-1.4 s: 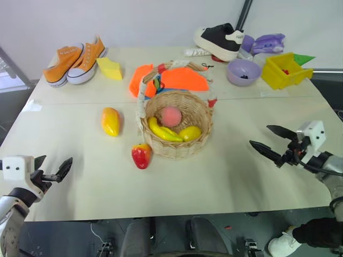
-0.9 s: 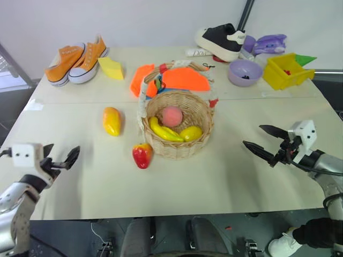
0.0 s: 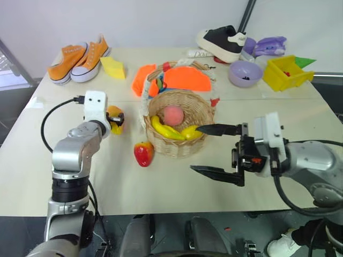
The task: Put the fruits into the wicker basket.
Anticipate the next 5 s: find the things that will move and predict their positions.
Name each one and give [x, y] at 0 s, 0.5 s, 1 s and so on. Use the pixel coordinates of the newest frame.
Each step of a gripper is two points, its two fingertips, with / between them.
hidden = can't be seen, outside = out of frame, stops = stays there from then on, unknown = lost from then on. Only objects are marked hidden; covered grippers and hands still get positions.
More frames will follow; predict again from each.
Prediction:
yellow-orange mango: [111, 122] [108, 114] [93, 92] [164, 108] [184, 119] stops
red apple: [142, 155] [142, 155] [142, 155] [142, 155] [142, 155] [142, 155] [142, 155] [141, 153] [136, 143] [166, 119] [168, 114]
left gripper: [103, 112]/[122, 114] [100, 114]/[115, 119] [80, 95]/[102, 103] [147, 105]/[165, 120] [161, 108]/[176, 129] [125, 127]/[144, 144] [127, 141]/[147, 154] [133, 145]/[149, 154] [129, 137]/[145, 149] [159, 113]/[175, 127] [156, 112]/[173, 134]
right gripper: [190, 167]/[195, 129] [188, 171]/[193, 134] [190, 171]/[195, 136] [188, 165]/[193, 130] [188, 163]/[194, 129] [186, 164]/[190, 129] [182, 167]/[183, 131] [180, 168]/[181, 132] [180, 167]/[182, 131] [186, 161]/[191, 129] [206, 139]/[217, 115]

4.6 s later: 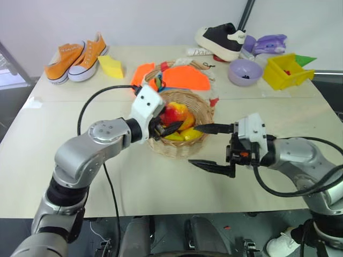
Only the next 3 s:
yellow-orange mango: [184, 120] [184, 120] [187, 118] [211, 116] [256, 117] [271, 117] [270, 117]
red apple: [174, 114] [166, 114] [170, 108] [196, 101] [243, 106] [259, 107] [258, 107]
wicker basket: [177, 115] [177, 115] [182, 110] [208, 104] [255, 104] [271, 103] [270, 103]
left gripper: [167, 108]/[183, 122] [153, 114]/[170, 137] [135, 126]/[152, 148] [139, 127]/[155, 148] [147, 124]/[162, 144] [129, 126]/[146, 142] [105, 130]/[124, 140]
right gripper: [188, 160]/[193, 128] [210, 133]/[223, 111] [206, 105]/[217, 96] [231, 97]/[240, 96] [275, 104]/[294, 105] [281, 124]/[308, 115] [254, 139]/[274, 123]

